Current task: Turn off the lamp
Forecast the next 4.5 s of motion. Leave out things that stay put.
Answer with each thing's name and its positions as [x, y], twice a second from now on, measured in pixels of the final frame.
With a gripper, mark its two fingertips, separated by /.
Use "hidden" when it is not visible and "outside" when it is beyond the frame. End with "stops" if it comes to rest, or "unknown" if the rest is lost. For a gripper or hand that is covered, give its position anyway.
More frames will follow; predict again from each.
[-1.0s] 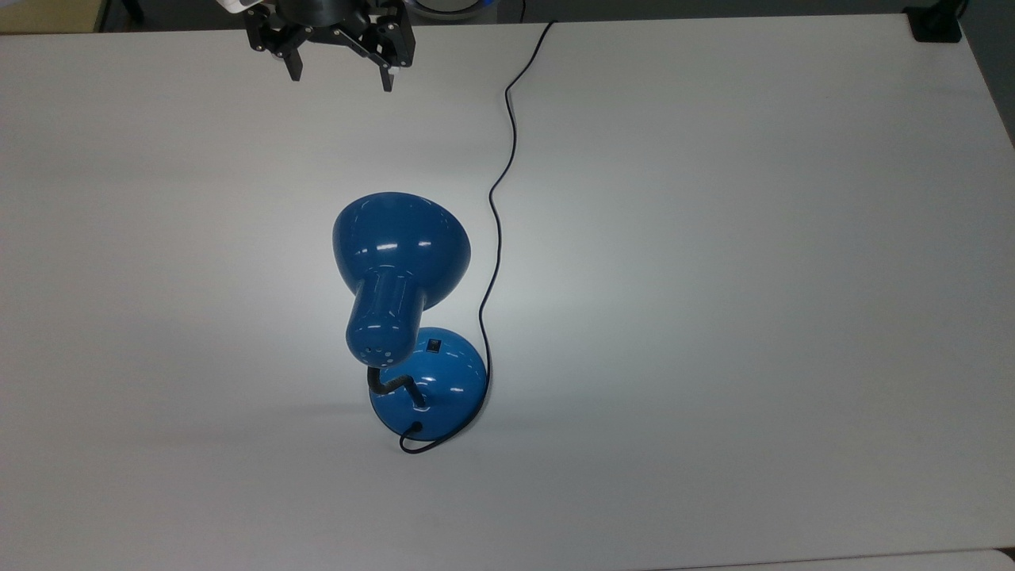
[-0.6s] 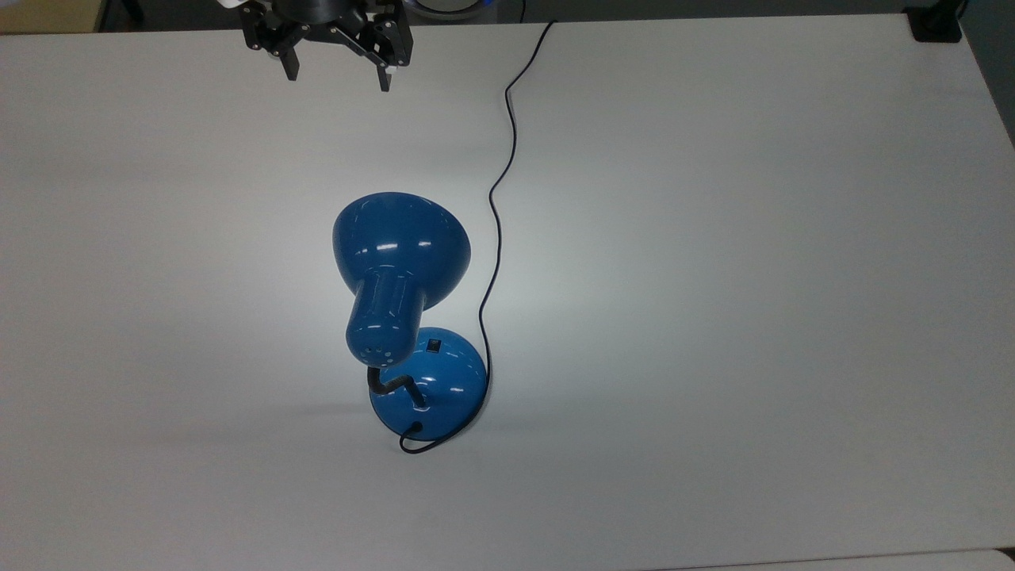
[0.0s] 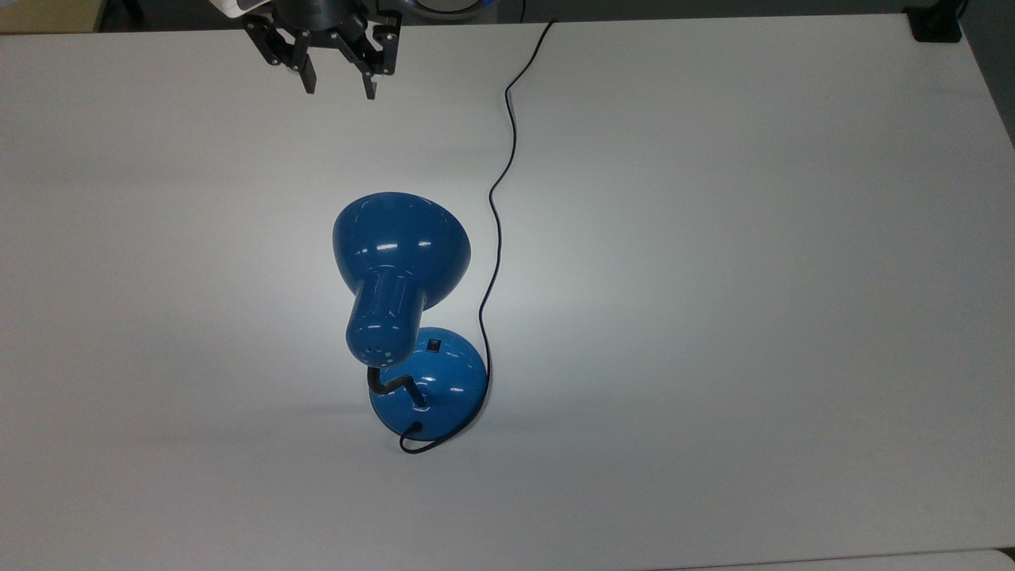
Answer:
black robot gripper: [311, 92]/[371, 98] [355, 160]/[363, 160] [399, 276]/[407, 276] [420, 331]/[427, 331] [441, 346]/[449, 346] [440, 347]/[448, 347] [434, 345]/[442, 345] [433, 344]/[441, 344] [436, 334]/[444, 334] [393, 152]/[418, 154]

